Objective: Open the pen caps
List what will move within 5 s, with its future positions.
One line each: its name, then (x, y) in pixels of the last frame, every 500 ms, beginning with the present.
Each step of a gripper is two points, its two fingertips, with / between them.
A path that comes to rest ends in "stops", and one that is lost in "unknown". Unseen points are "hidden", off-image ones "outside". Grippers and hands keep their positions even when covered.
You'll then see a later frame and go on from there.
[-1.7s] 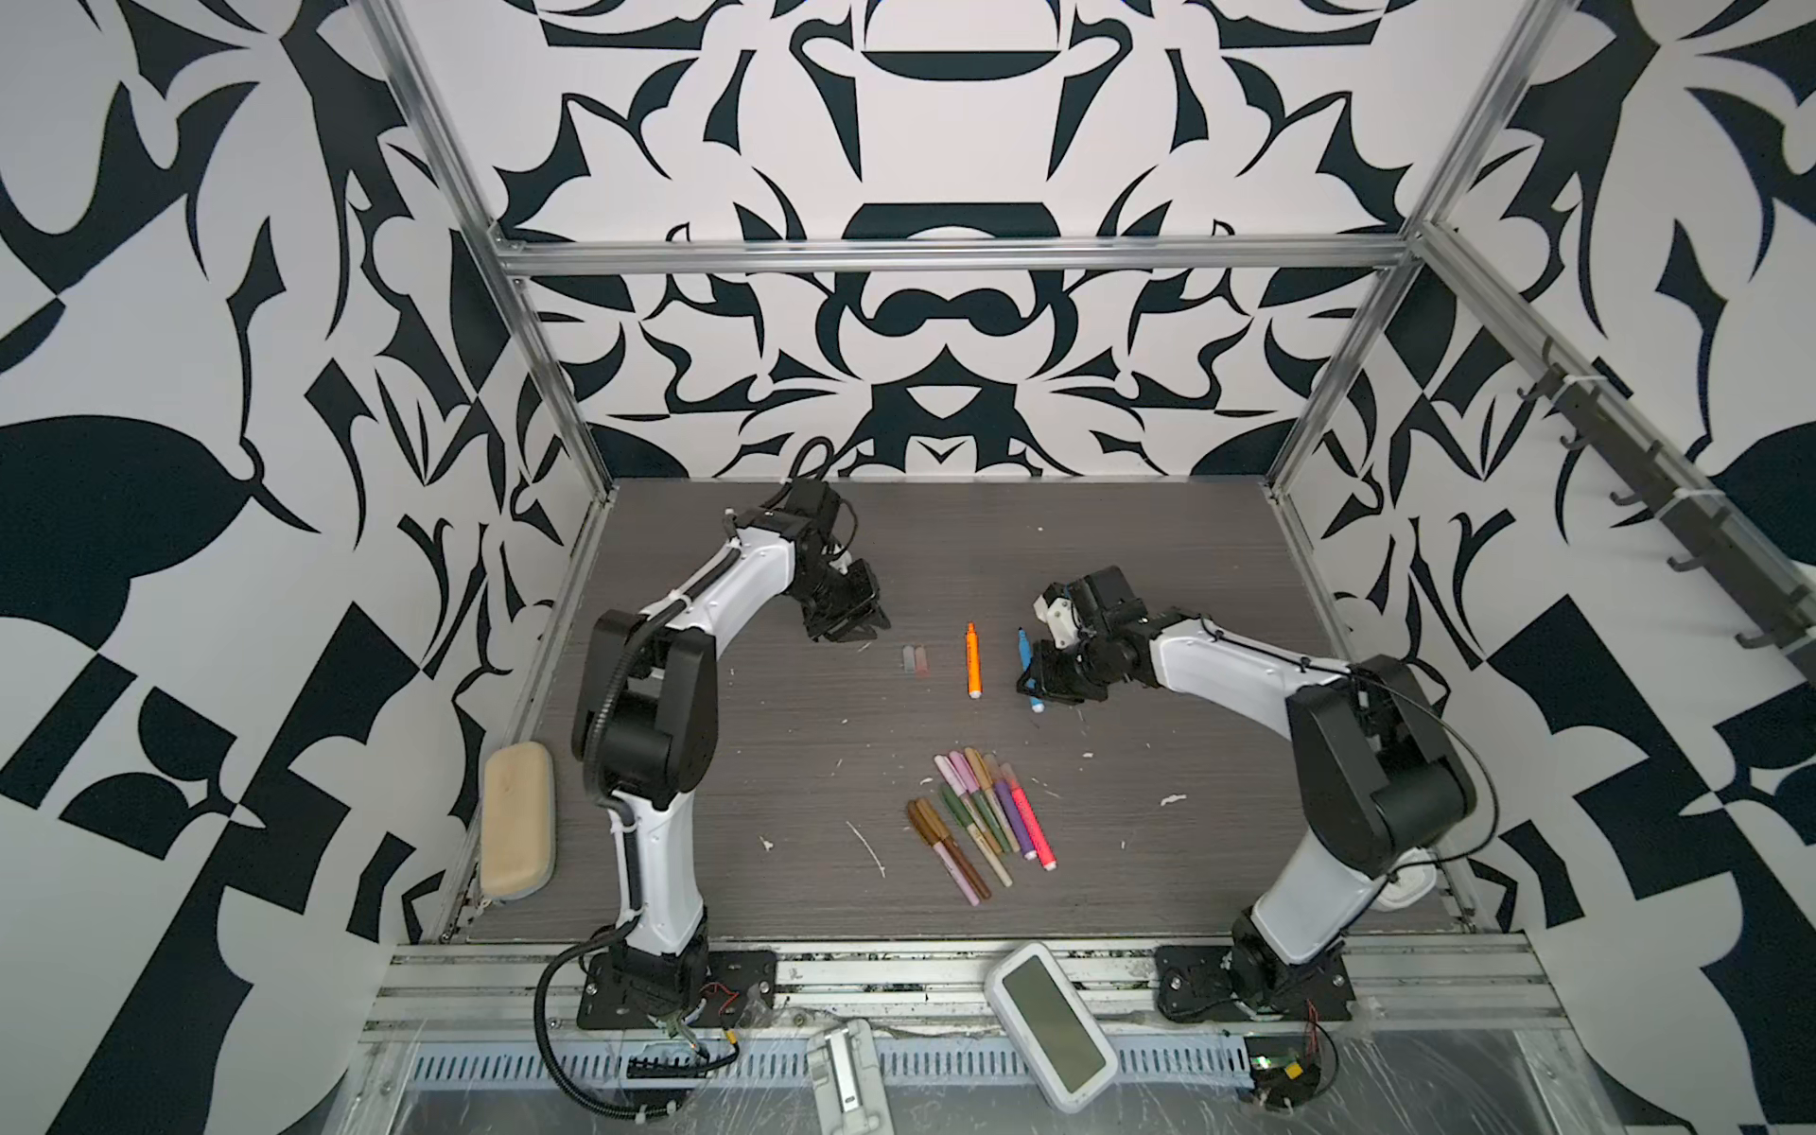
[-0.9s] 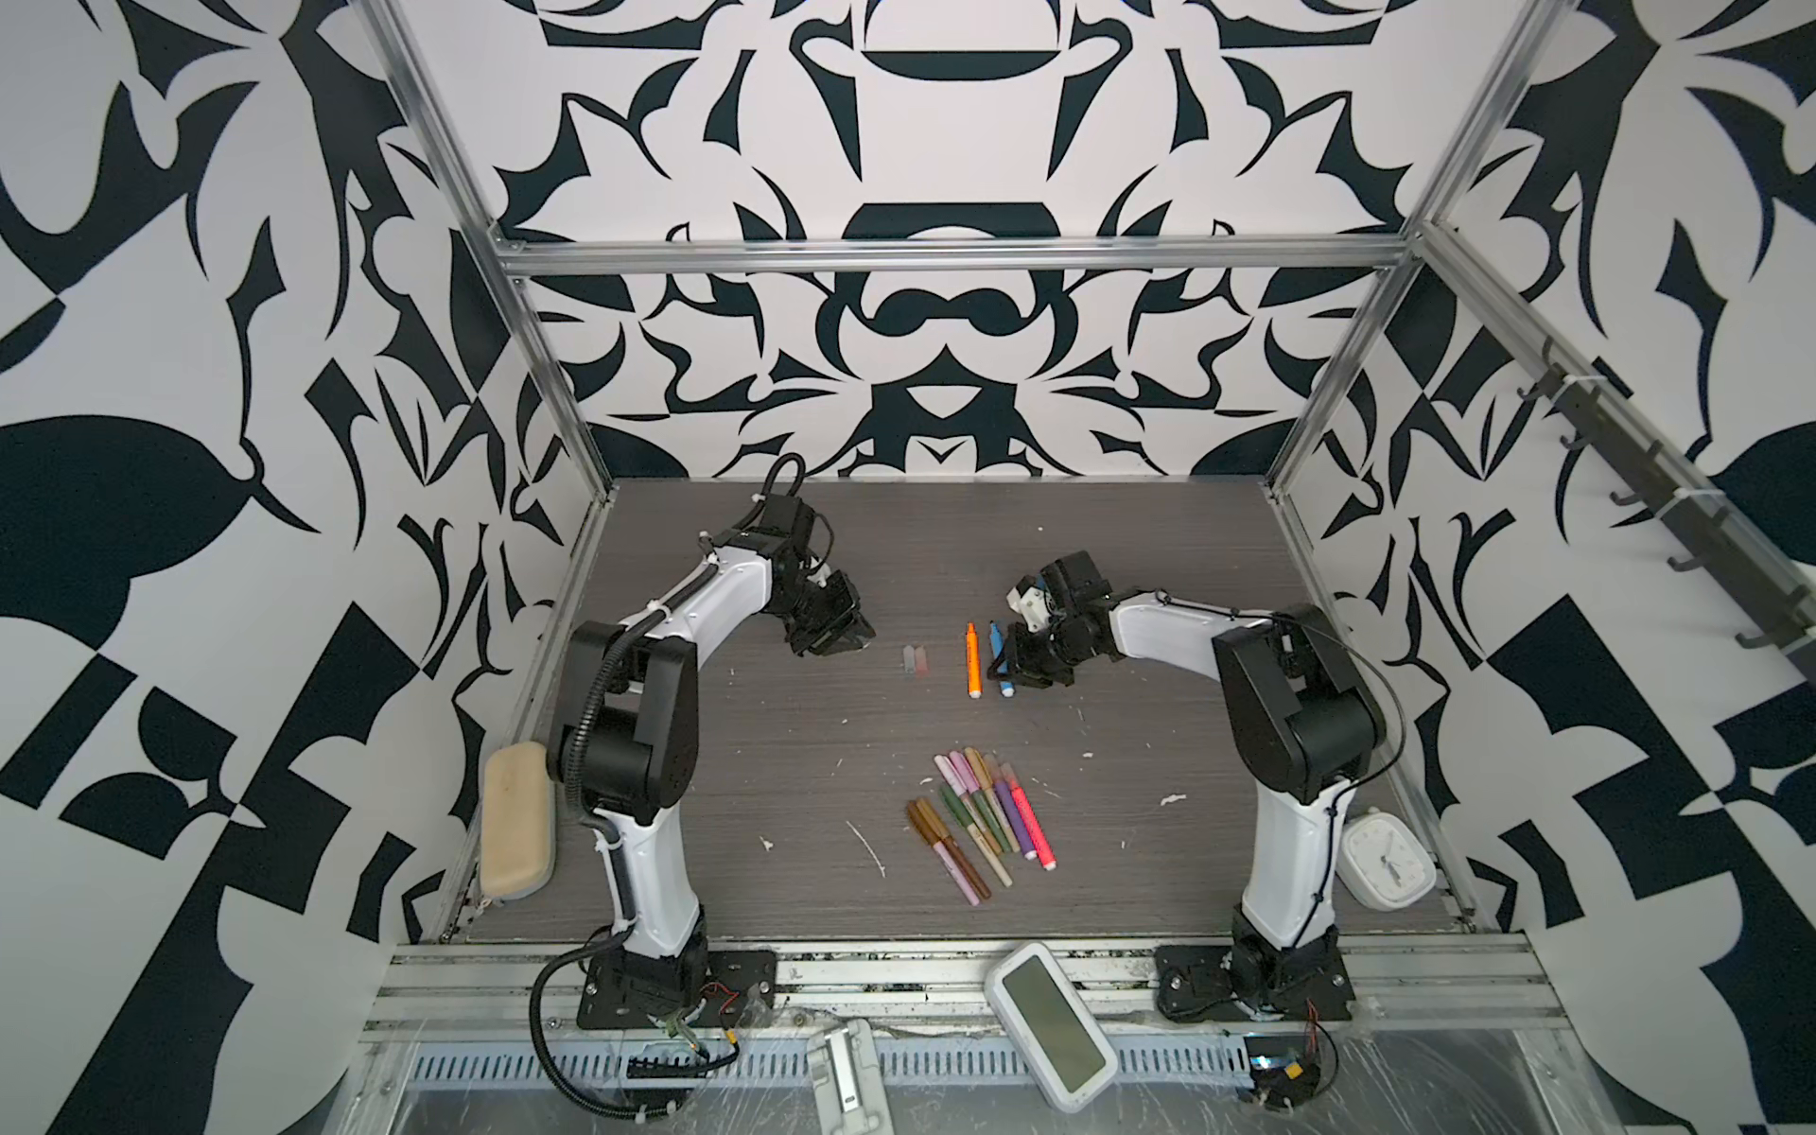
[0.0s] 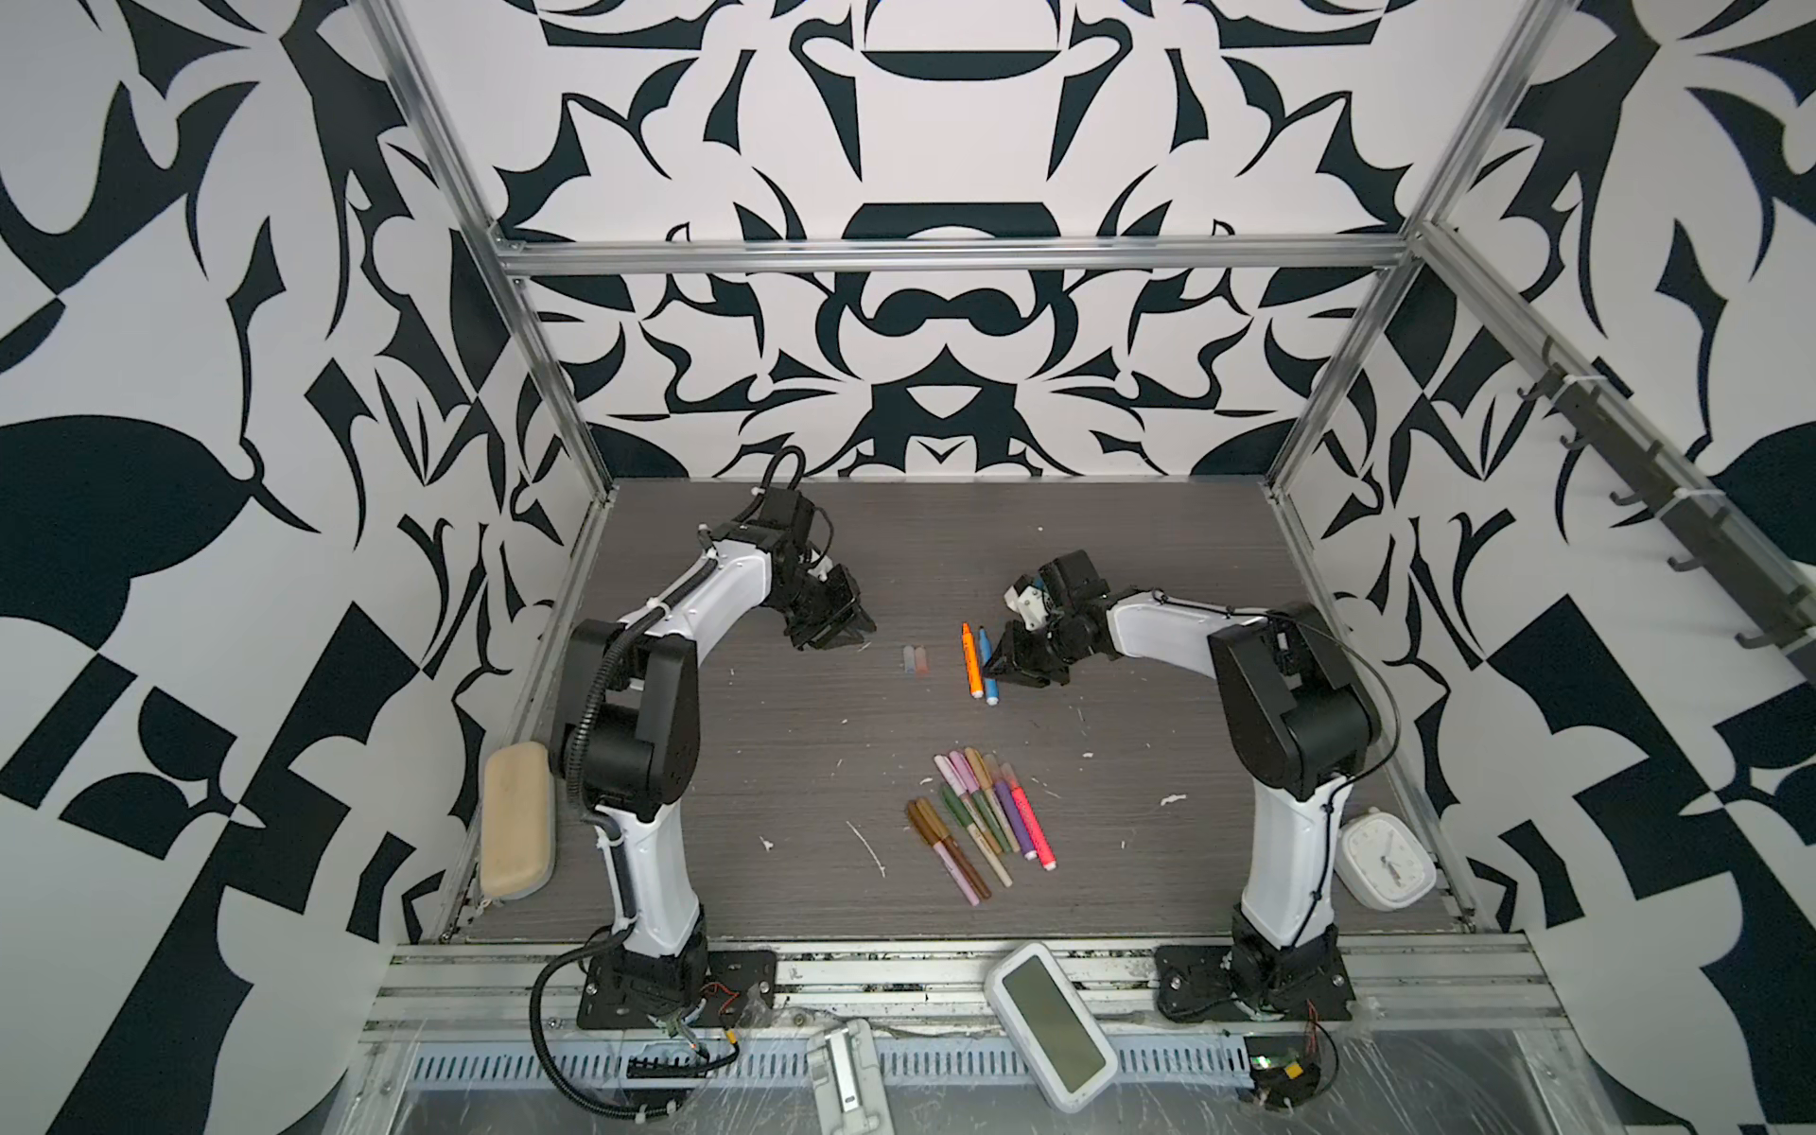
robot's right gripper: (983, 673)/(992, 676) (983, 668)/(991, 670) (979, 664)/(988, 667) (975, 660)/(994, 666) (1012, 675)/(1031, 680) (1025, 804)/(1045, 797) (1035, 823)/(1052, 817) (1037, 823)/(1054, 817) (1044, 825)/(1066, 819) (1057, 842)/(1078, 836) (1063, 848)/(1080, 843)

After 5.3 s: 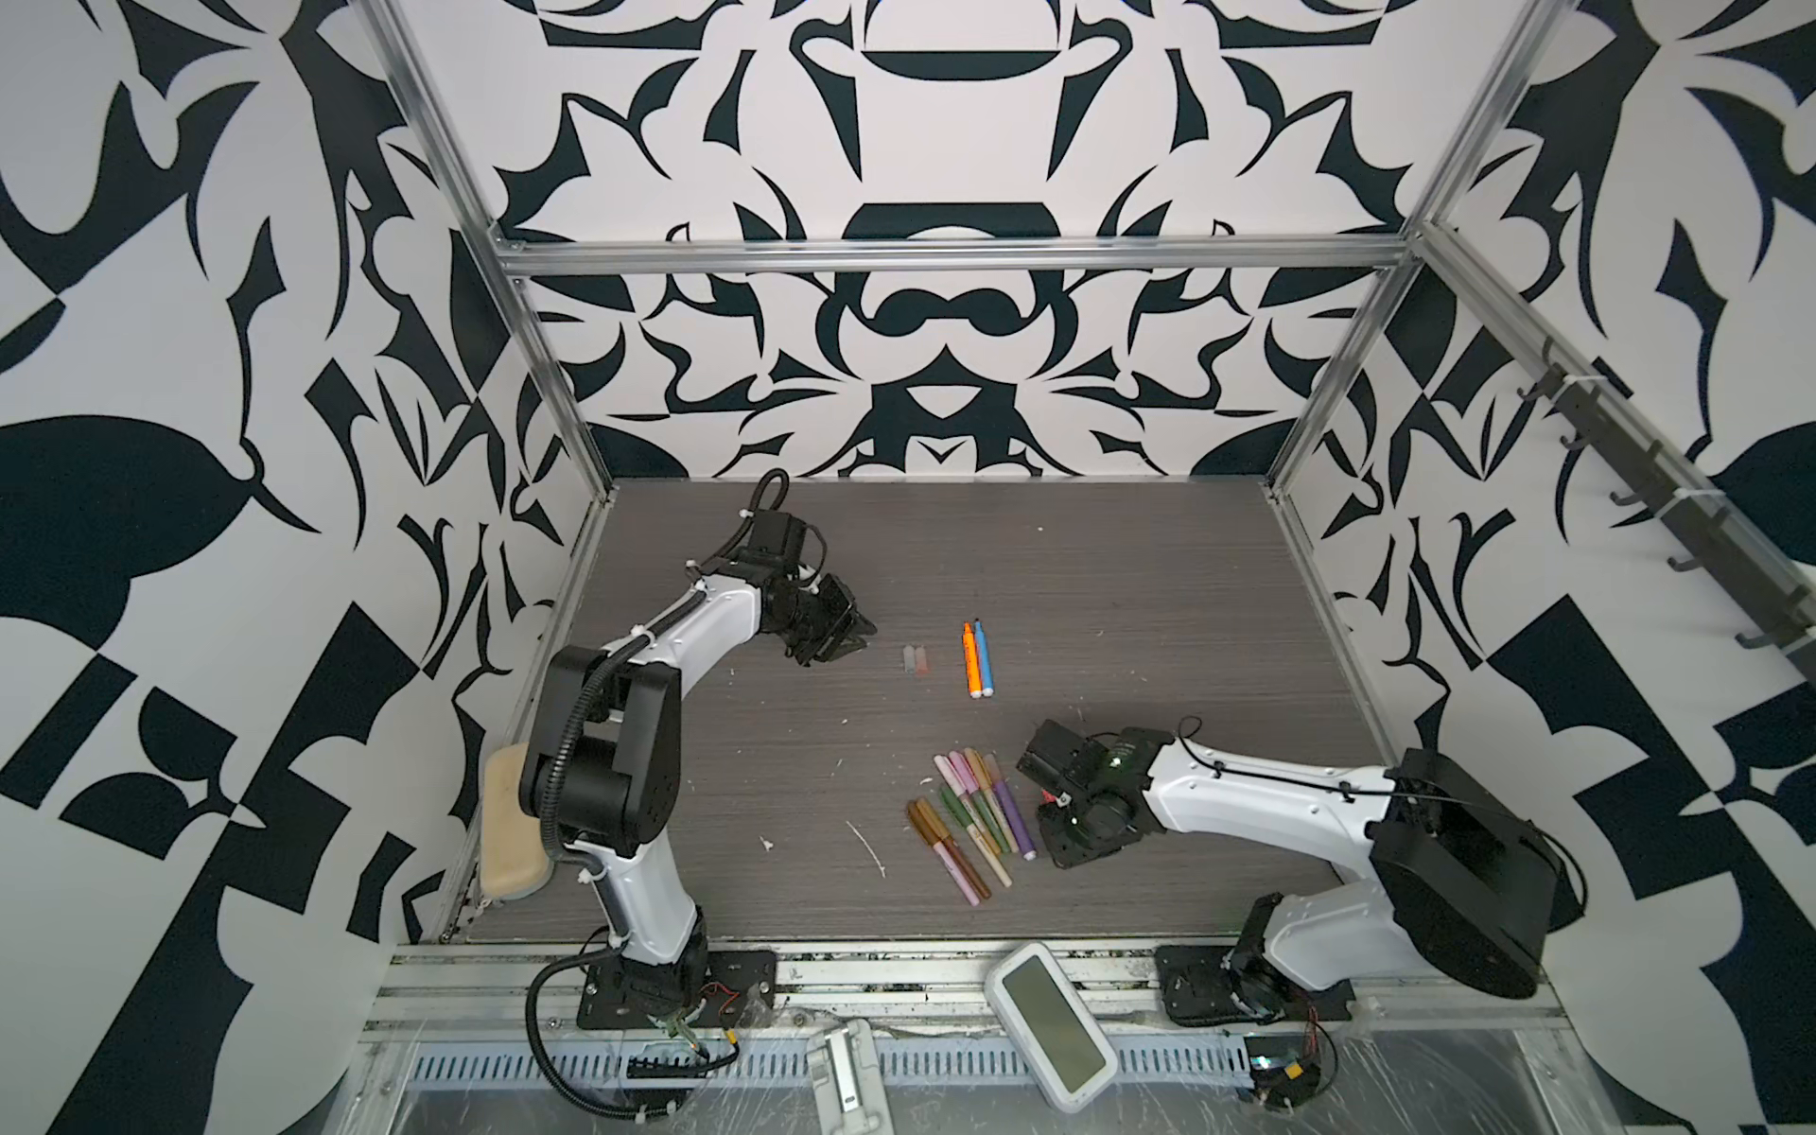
bright pink pen: (1056, 814) (1025, 766) (994, 717) (982, 700) (980, 701) (979, 701) (979, 701) (972, 699) (968, 696) (968, 697) (981, 707)
translucent cap of pink pen: hidden hidden (965, 653) (965, 655) (962, 655) (962, 655) (962, 655) (955, 655) (953, 653) (953, 653) (928, 654)
robot's left gripper: (867, 642)/(876, 631) (896, 643)/(906, 631) (946, 657)/(957, 646) (951, 661)/(962, 650) (962, 656)/(974, 644) (960, 659)/(972, 648) (955, 661)/(968, 651) (953, 667)/(967, 657) (959, 662)/(965, 659) (959, 662)/(966, 657) (943, 576)/(949, 571)
robot's right gripper: (1066, 845)/(1075, 842) (1041, 750)/(1049, 749) (987, 725)/(993, 725) (984, 730)/(991, 731) (980, 732)/(987, 733) (981, 733)/(987, 733) (981, 732)/(987, 732) (975, 728)/(981, 730) (972, 726)/(977, 728) (956, 701)/(965, 704) (969, 722)/(975, 723)

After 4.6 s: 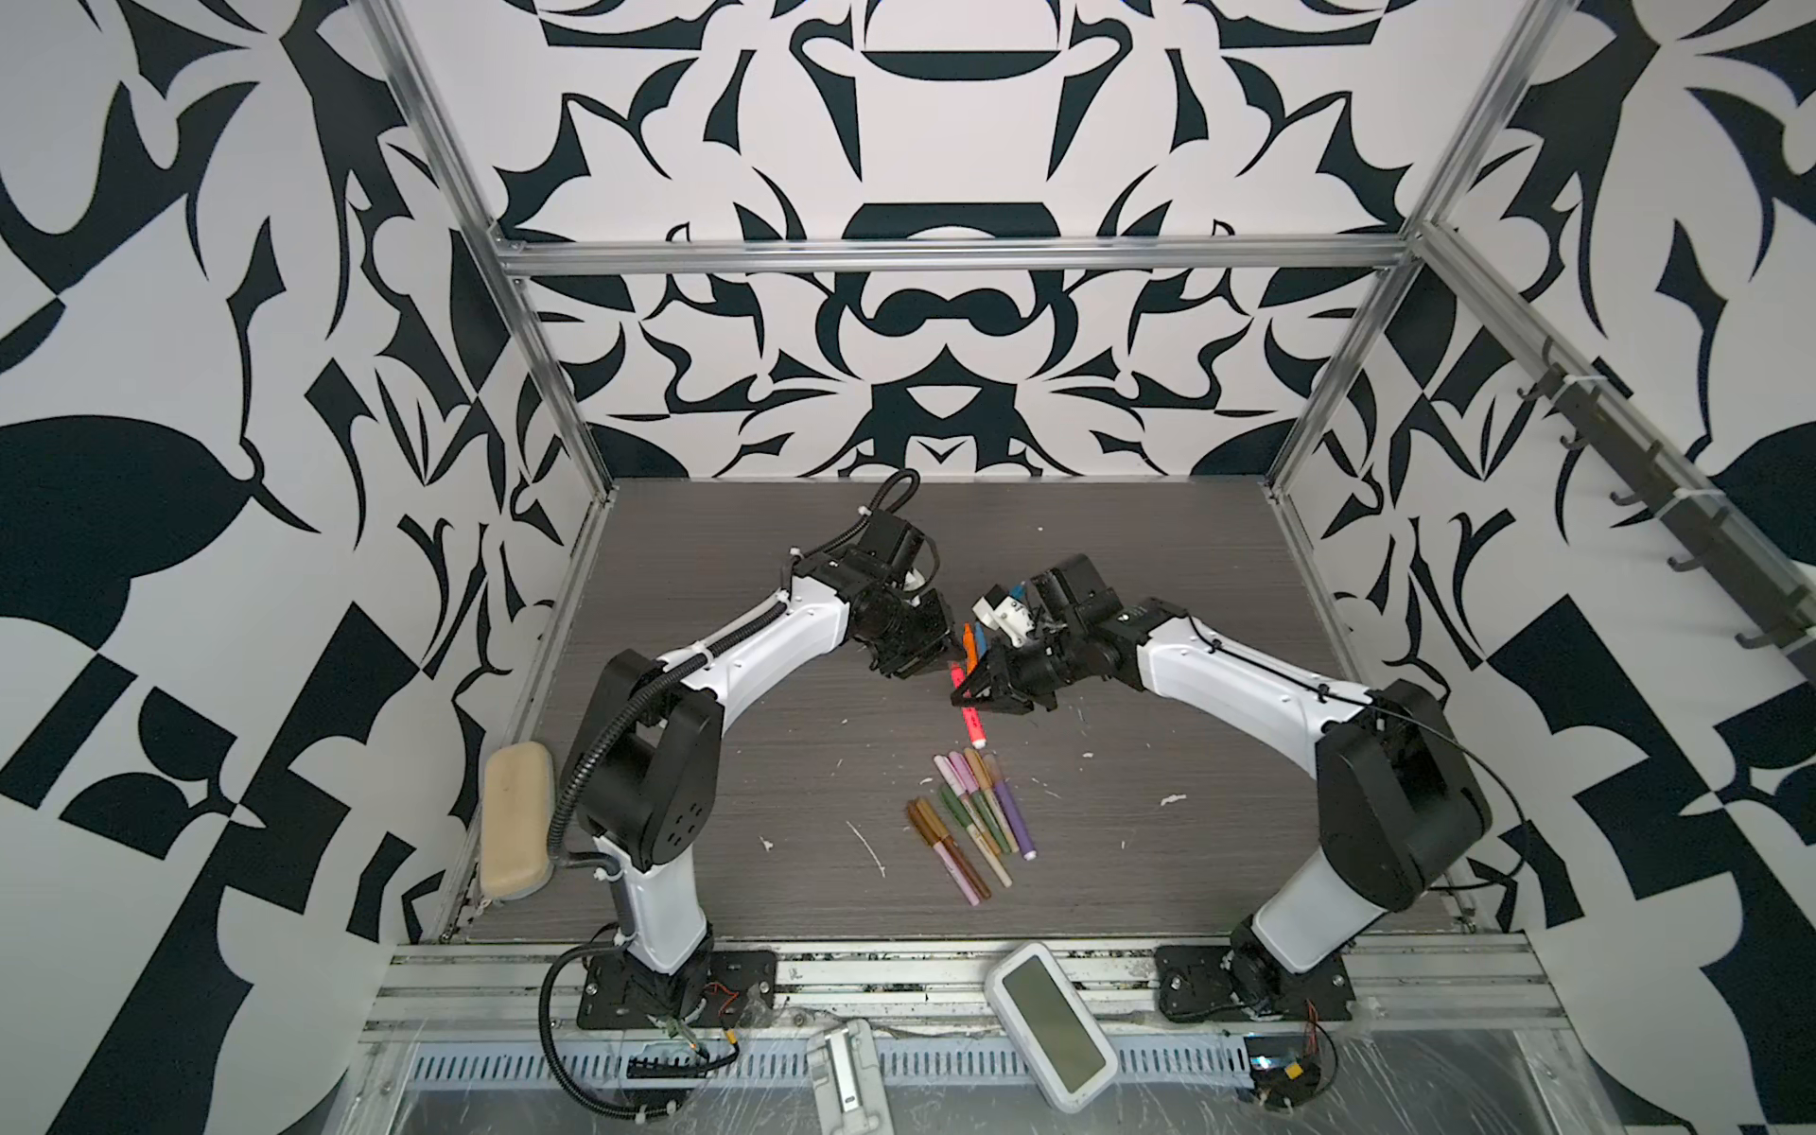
bright pink pen: (968, 698) (985, 709) (1002, 719) (1013, 726) (1015, 724) (1016, 724) (1017, 725) (1018, 726) (1041, 679) (1027, 658) (1012, 649)
translucent cap of pink pen: (953, 653) (921, 655) (890, 657) (866, 670) (878, 664) (891, 658) stops
robot's left gripper: (958, 662)/(965, 658) (897, 529)/(903, 524) (877, 637)/(884, 633) (864, 672)/(871, 669) (872, 670)/(879, 666) (895, 656)/(902, 653) (898, 656)/(907, 652) (898, 657)/(912, 650) (896, 653)/(910, 645) (876, 647)/(890, 637) (864, 661)/(878, 651)
robot's right gripper: (955, 700)/(960, 702) (979, 758)/(985, 759) (997, 729)/(1003, 731) (1001, 726)/(1007, 728) (1002, 725)/(1008, 726) (1003, 723)/(1010, 724) (1006, 727)/(1012, 729) (1006, 727)/(1012, 729) (1030, 682)/(1037, 684) (1015, 657)/(1021, 659) (1002, 649)/(1007, 651)

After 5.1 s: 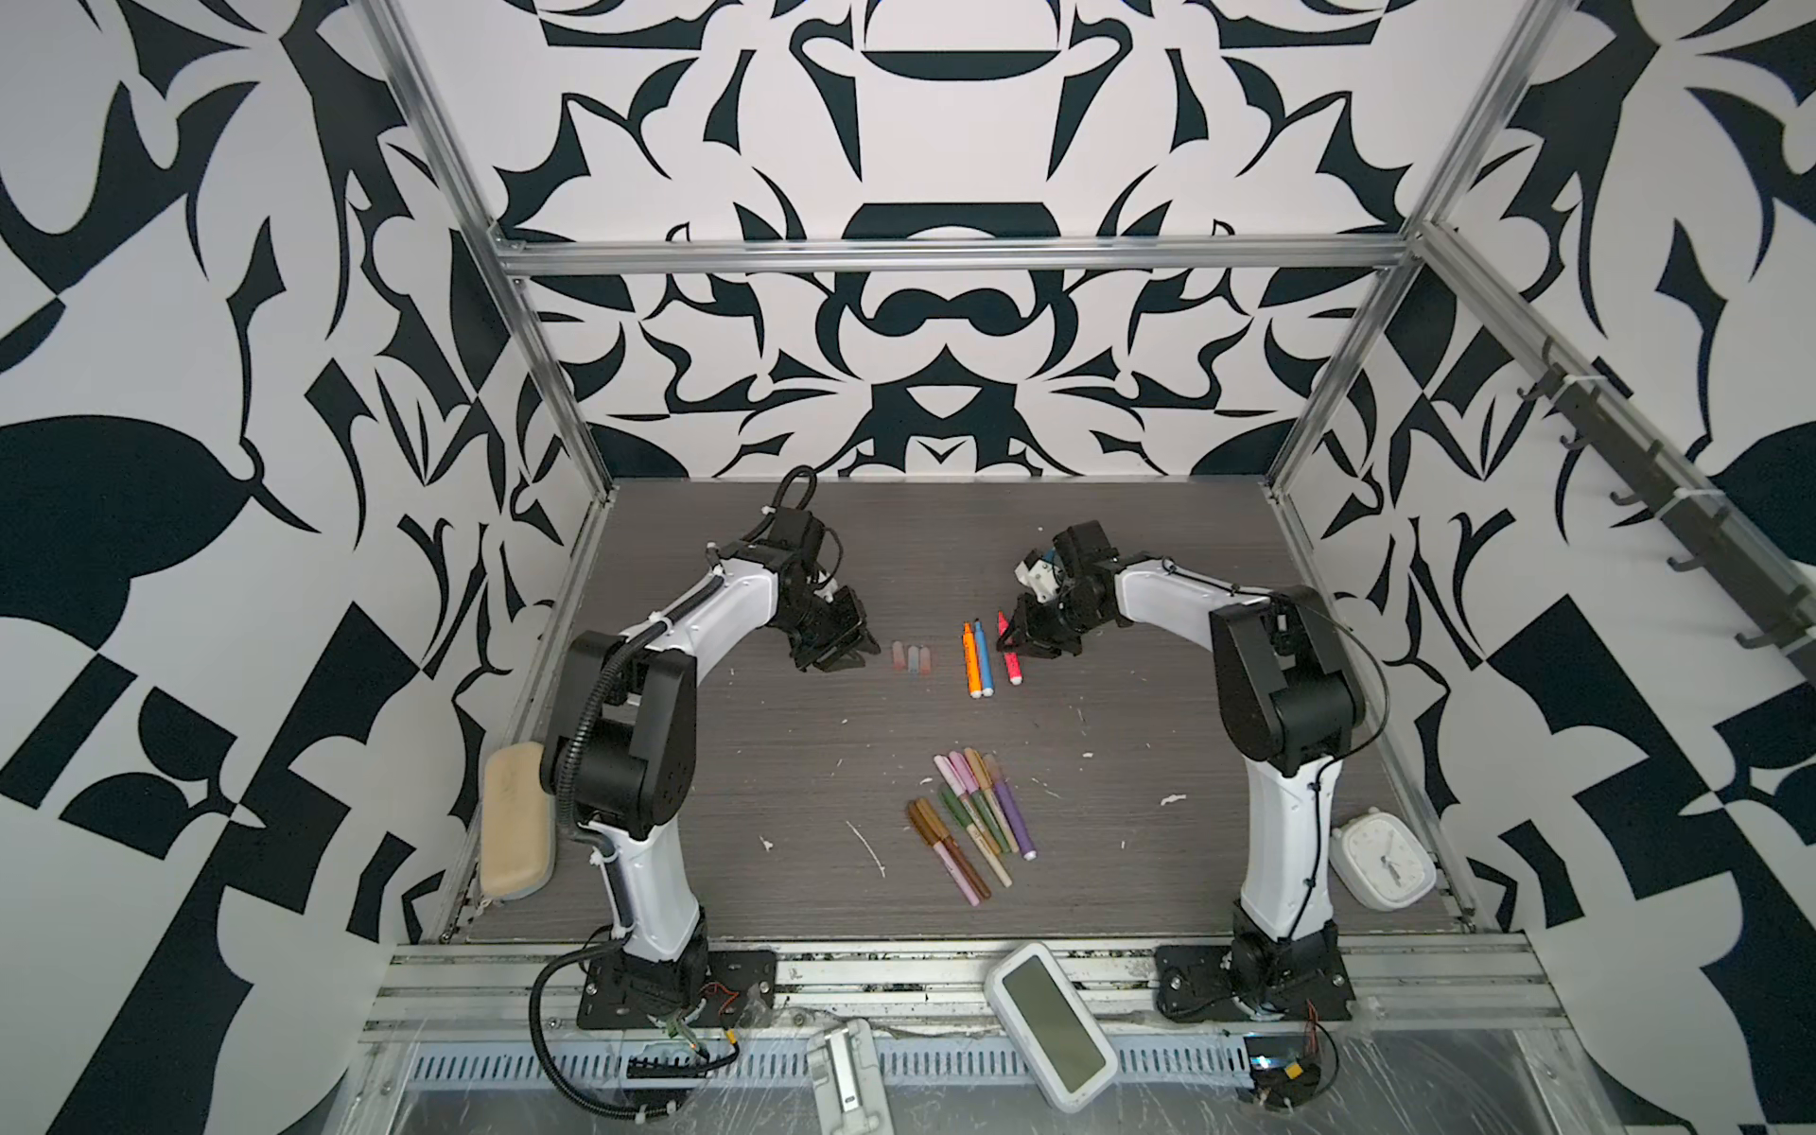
robot's right gripper: (997, 647)/(1005, 649) (987, 650)/(1003, 656) (978, 645)/(1004, 657) (981, 640)/(1007, 652) (991, 644)/(1014, 655) (1002, 659)/(1027, 670) (1009, 661)/(1033, 671) stops

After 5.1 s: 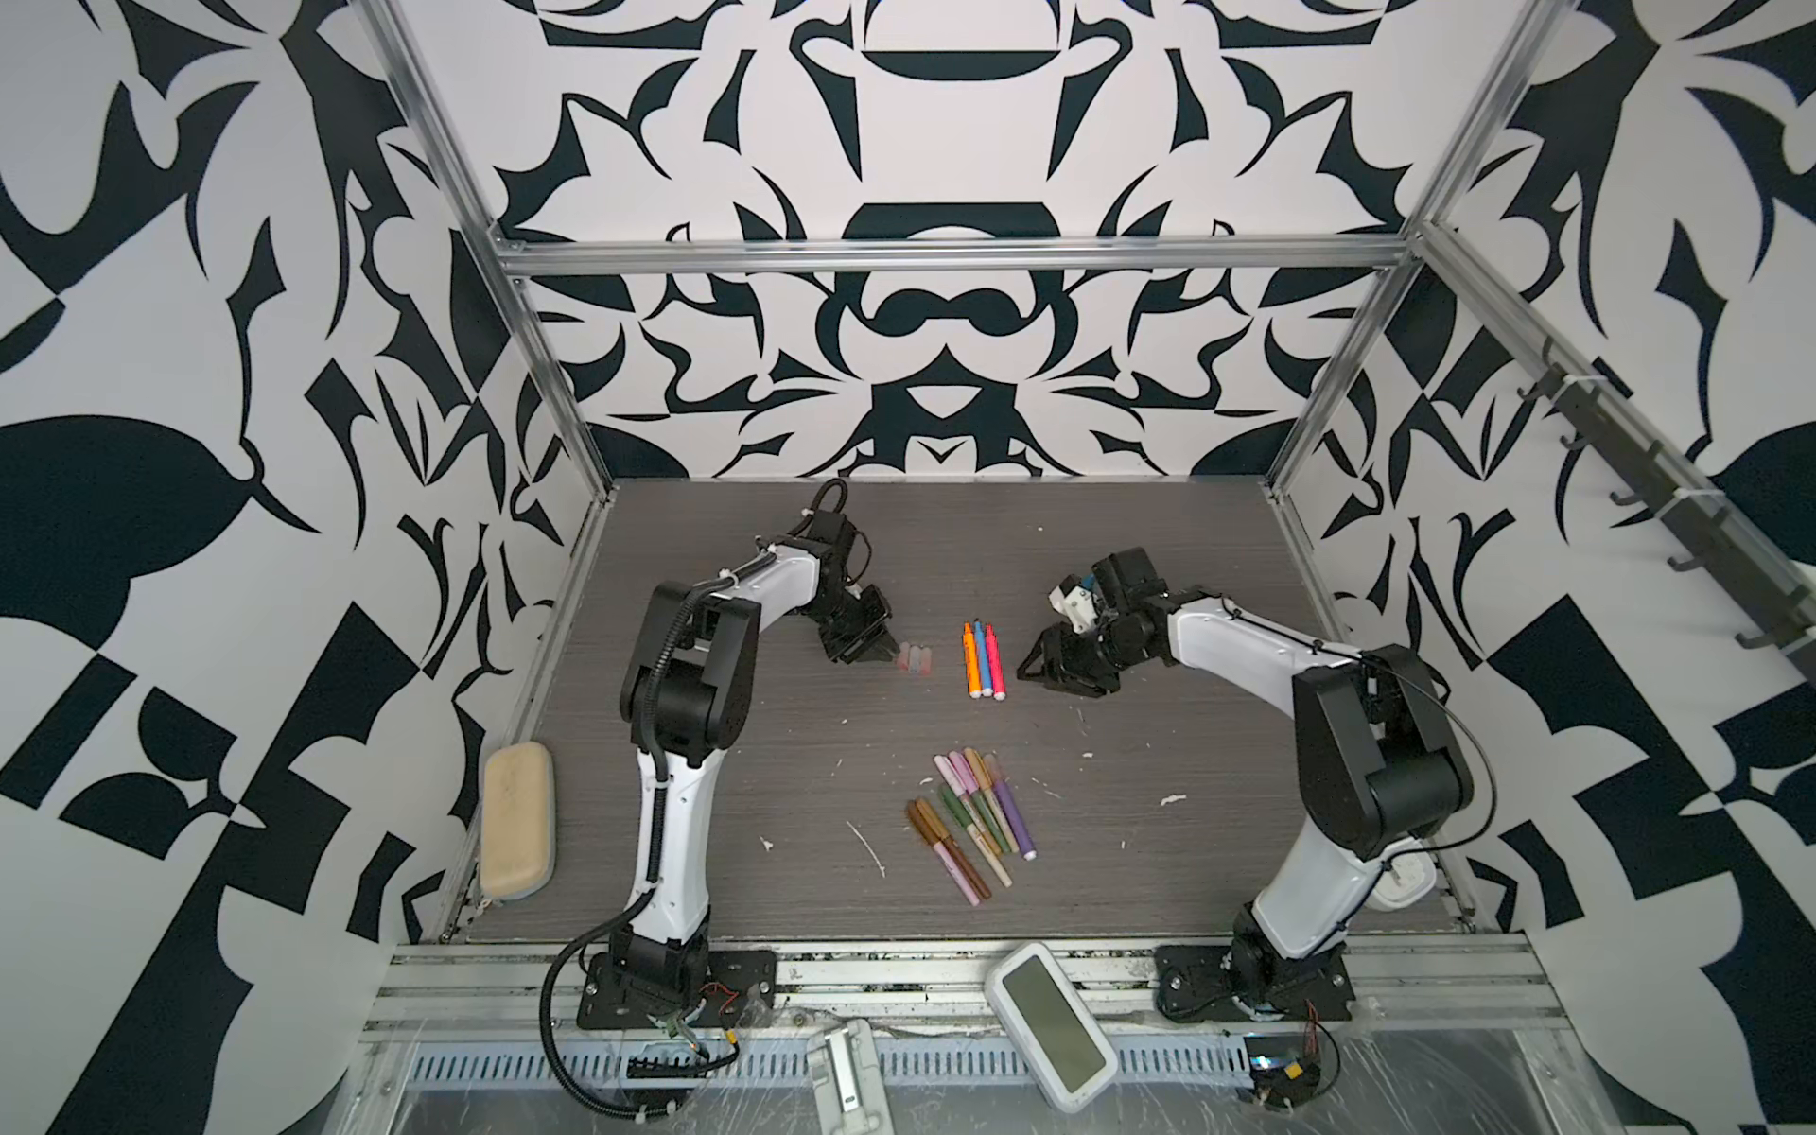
purple pen: (1013, 812) (1013, 812) (1013, 812) (1013, 812) (1008, 801) (983, 749) (958, 696) (940, 675) (927, 675) stops
translucent cap of purple pen: (993, 766) hidden (993, 766) (993, 766) (989, 756) (970, 705) (950, 653) (933, 632) (919, 631) stops
robot's left gripper: (891, 656)/(898, 650) (883, 629)/(890, 624) (878, 656)/(883, 649) (853, 660)/(860, 655) (865, 671)/(874, 665) (930, 604)/(946, 594) (938, 645)/(953, 627) (926, 647)/(943, 631) (913, 637)/(929, 621) stops
robot's right gripper: (1019, 674)/(1044, 683) (987, 786)/(1012, 779) (1024, 846)/(1044, 840) (1026, 848)/(1046, 843) (1026, 838)/(1042, 834) (1038, 816)/(1046, 814) (961, 739)/(967, 740) (941, 713)/(947, 714) (929, 706)/(935, 708) (919, 704)/(926, 706) (904, 691)/(917, 695)

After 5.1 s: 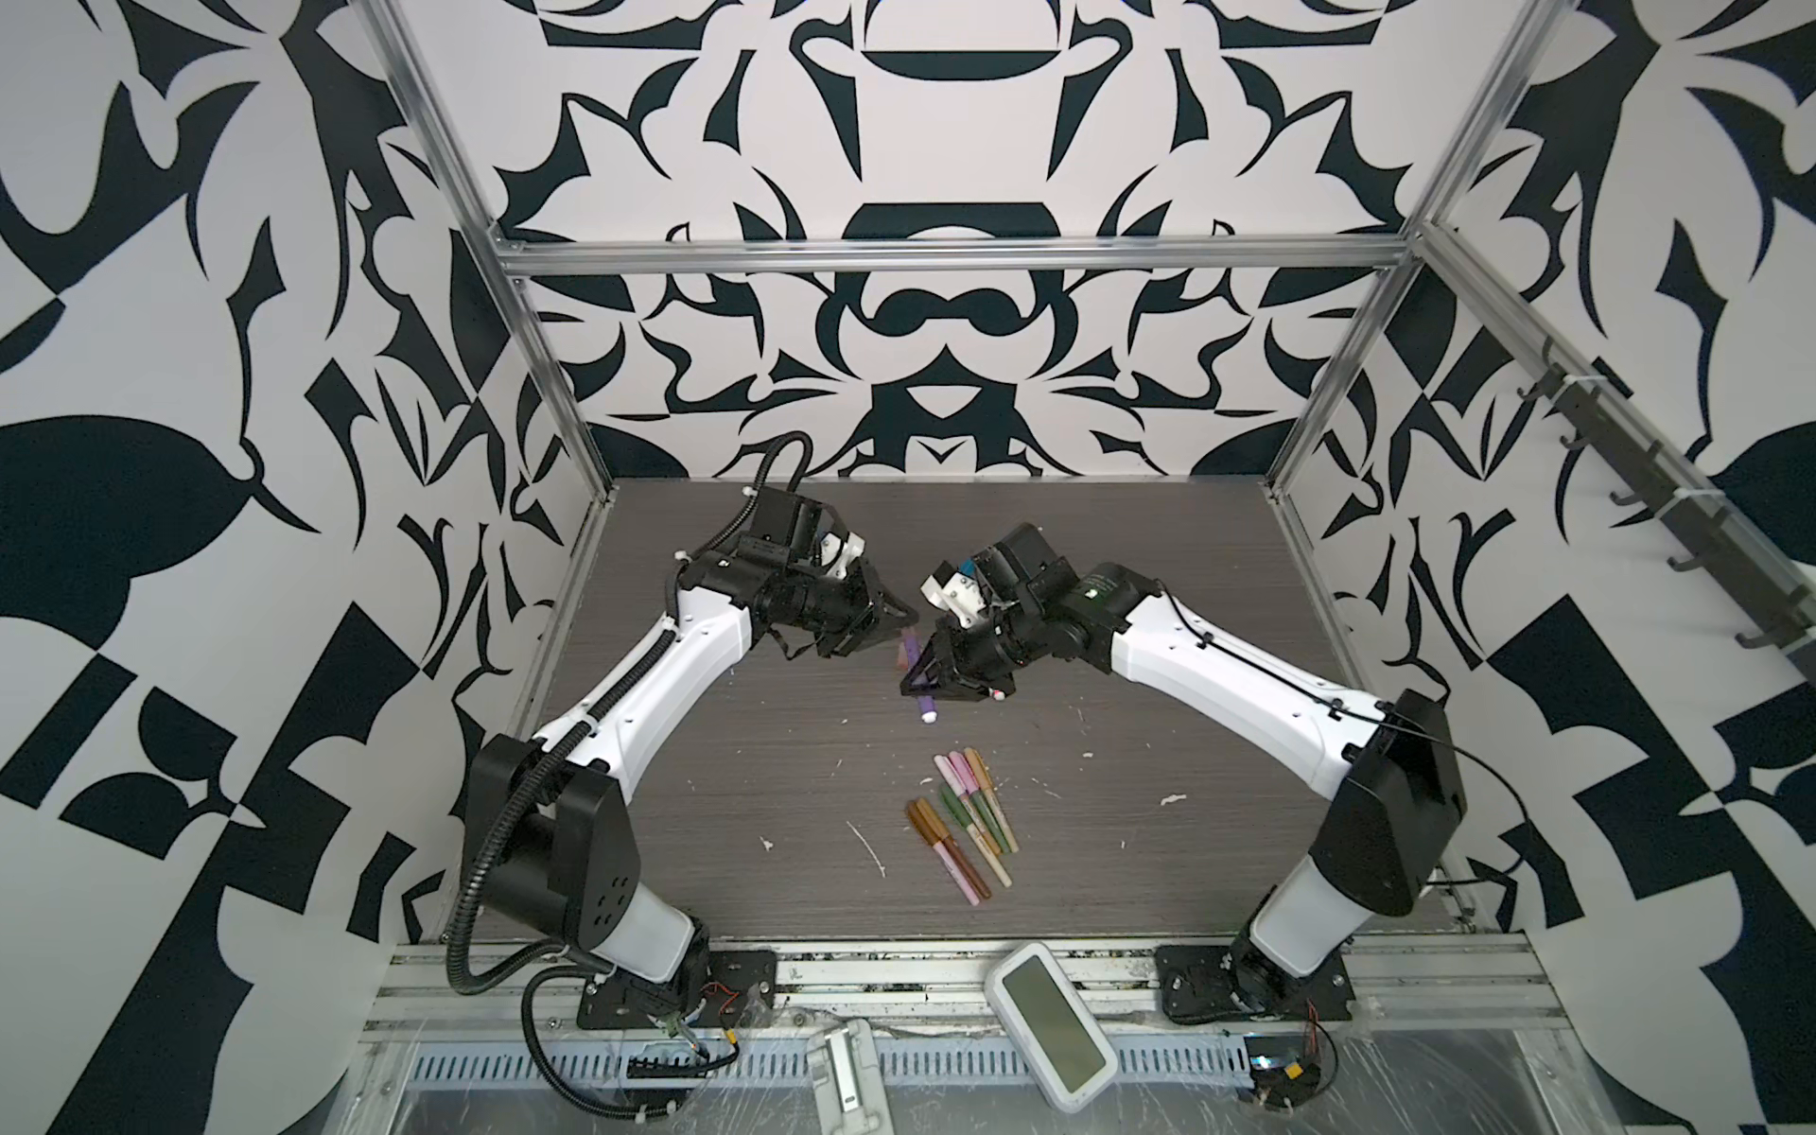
purple pen: (917, 667) (953, 738) (1021, 684) (1075, 641) (1063, 640) (1054, 638) (1053, 640) (1053, 647) (1048, 651) (1042, 655) (1033, 655)
translucent cap of purple pen: (908, 624) (831, 545) (838, 609) (843, 661) (866, 654) (883, 650) (888, 652) (888, 655) (887, 653) stops
robot's left gripper: (911, 627)/(917, 621) (835, 541)/(840, 535) (835, 626)/(842, 621) (840, 654)/(847, 652) (862, 639)/(869, 637) (885, 644)/(891, 642) (888, 648)/(895, 646) (889, 651)/(896, 648) (888, 651)/(900, 647) (876, 654)/(888, 648) (837, 649)/(847, 640)
robot's right gripper: (904, 690)/(910, 692) (943, 748)/(950, 749) (1050, 659)/(1058, 662) (1063, 659)/(1070, 661) (1054, 675)/(1062, 677) (1043, 655)/(1050, 656) (1043, 657)/(1050, 659) (1044, 666)/(1051, 668) (1044, 666)/(1051, 668) (1035, 668)/(1042, 670) (1023, 677)/(1029, 679)

